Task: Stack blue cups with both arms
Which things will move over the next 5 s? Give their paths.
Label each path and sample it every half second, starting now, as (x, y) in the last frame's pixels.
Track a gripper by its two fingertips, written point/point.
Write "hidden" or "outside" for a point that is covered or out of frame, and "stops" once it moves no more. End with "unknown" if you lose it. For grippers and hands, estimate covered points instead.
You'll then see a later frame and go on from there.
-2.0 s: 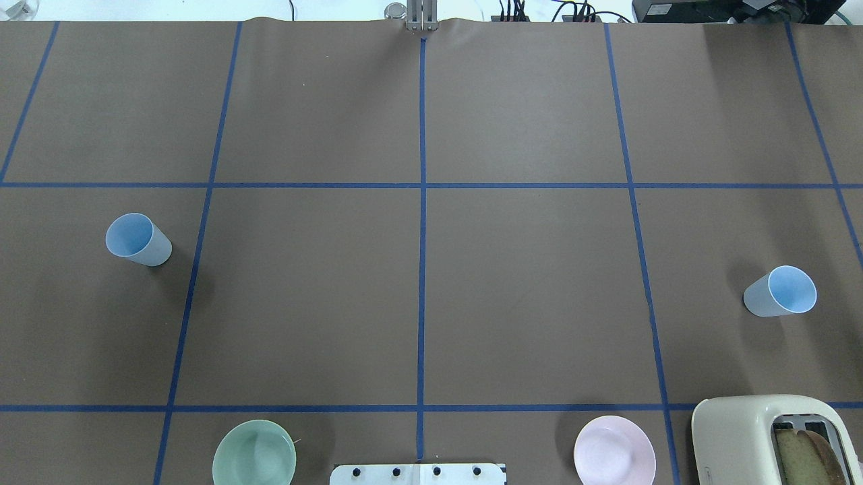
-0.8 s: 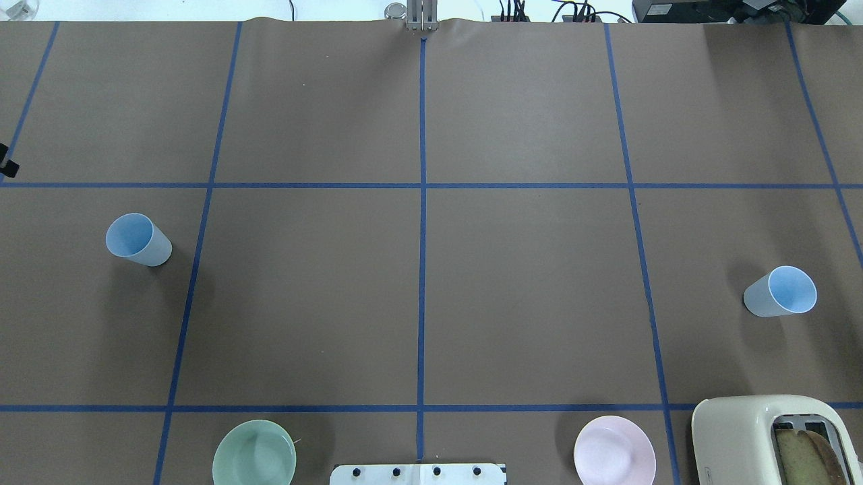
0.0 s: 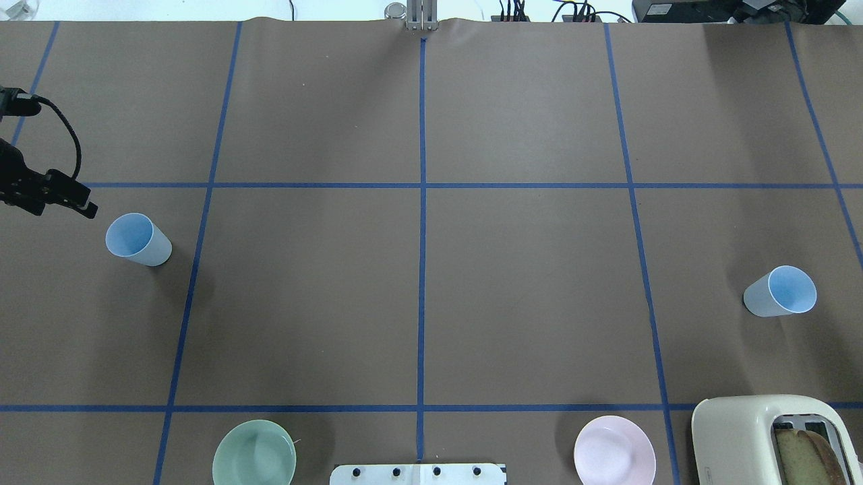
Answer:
light blue cup: (139, 240) (139, 240) (139, 240) (139, 240) (148, 241) (185, 214) (253, 202) (321, 204) (362, 209) (381, 214) (391, 217)
robot's left gripper: (43, 209)/(93, 212) (71, 228)/(117, 233) (85, 236)/(121, 240) (97, 243)/(127, 246) (123, 243)/(124, 243) (159, 220)/(160, 220) (223, 195)/(225, 195) (301, 210)/(303, 209) (349, 213)/(350, 213) (363, 217)/(365, 217) (369, 220)/(370, 220)
robot's right gripper: outside (859, 239)/outside (855, 241)/outside (849, 244)/outside (846, 246)/outside (842, 249)/outside (835, 255)/outside (809, 265)/(855, 258) (799, 271)/(844, 263) (797, 281)/(838, 273) (793, 285)/(829, 277)

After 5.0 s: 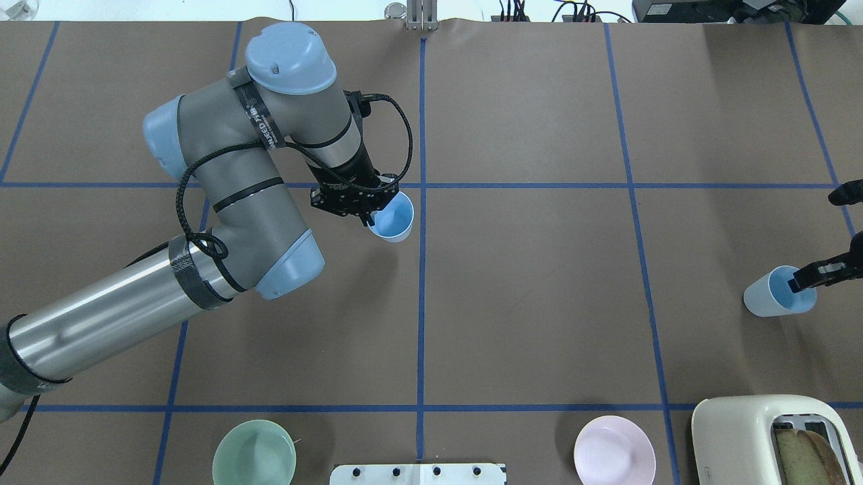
light blue cup: (391, 217) (397, 222) (404, 227) stops
light blue cup: (779, 292) (779, 292) (779, 290) (775, 287) (764, 278) (746, 256) (722, 230) (687, 202) (633, 186) (561, 184) (488, 183)
robot's left gripper: (369, 220)/(370, 220) (371, 224)/(372, 223) (382, 230)/(384, 230) (389, 234)/(390, 234) (391, 235)/(392, 234) (393, 233)/(396, 233) (389, 233)/(401, 232) (387, 230)/(401, 228) (358, 215)/(376, 212) (304, 199)/(326, 198) (236, 182)/(267, 184)
robot's right gripper: (793, 285)/(829, 278) (798, 284)/(814, 281) (802, 283)/(807, 282) (799, 279)/(801, 278) (788, 273)/(790, 272) (772, 250)/(774, 249) (745, 222)/(747, 221) (712, 195)/(714, 195) (659, 180)/(661, 179) (577, 178)/(579, 178) (508, 185)/(511, 185)

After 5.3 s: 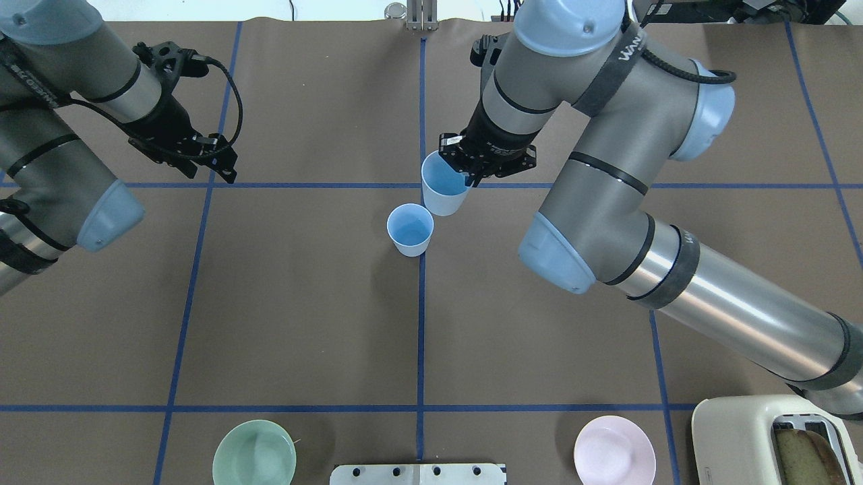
light blue cup: (445, 182) (425, 191) (406, 200) (407, 209) (409, 217) stops
robot's left gripper: (199, 174)/(234, 178) (174, 169)/(211, 175) (172, 169)/(210, 176) (172, 170)/(209, 176) (172, 170)/(209, 176) (171, 170)/(208, 177) (168, 166)/(205, 172) (140, 147)/(185, 151) (78, 115)/(129, 122) outside/(36, 111) outside
robot's right gripper: (472, 182)/(475, 182) (441, 189)/(443, 189) (431, 198)/(434, 198) (432, 202)/(434, 202) (431, 207)/(434, 207) (425, 208)/(445, 209) (414, 193)/(467, 197) (492, 136)/(543, 142) (612, 110)/(665, 110) (739, 111)/(796, 110) outside

